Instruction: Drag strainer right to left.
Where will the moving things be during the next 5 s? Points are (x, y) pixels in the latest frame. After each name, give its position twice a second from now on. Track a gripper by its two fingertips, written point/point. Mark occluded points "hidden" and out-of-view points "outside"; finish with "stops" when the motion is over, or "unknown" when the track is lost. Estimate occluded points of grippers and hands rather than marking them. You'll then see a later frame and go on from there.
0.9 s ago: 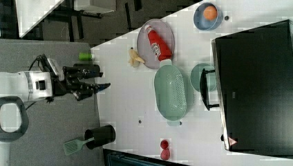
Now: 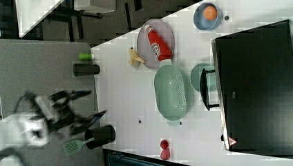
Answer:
green oval strainer: (171, 93) (171, 93) (171, 93) (168, 93) (163, 95) (159, 96) (156, 97) (151, 100) (144, 104) (138, 103) (131, 101)
black robot gripper: (91, 92)/(106, 111) (125, 89)/(136, 108) (160, 87)/(165, 104) (170, 87)/(174, 105) (165, 90)/(168, 107) (160, 92)/(163, 109) (154, 93)/(156, 109) (148, 95)/(149, 111) (141, 98)/(142, 113) (134, 96)/(135, 112) (127, 95)/(128, 110)

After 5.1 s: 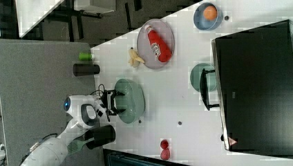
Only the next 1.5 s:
green oval strainer: (129, 101) (125, 103) (123, 104) (120, 105)
black robot gripper: (125, 94)/(126, 110) (121, 95)/(121, 110) (117, 94)/(118, 108) (113, 92)/(115, 107)

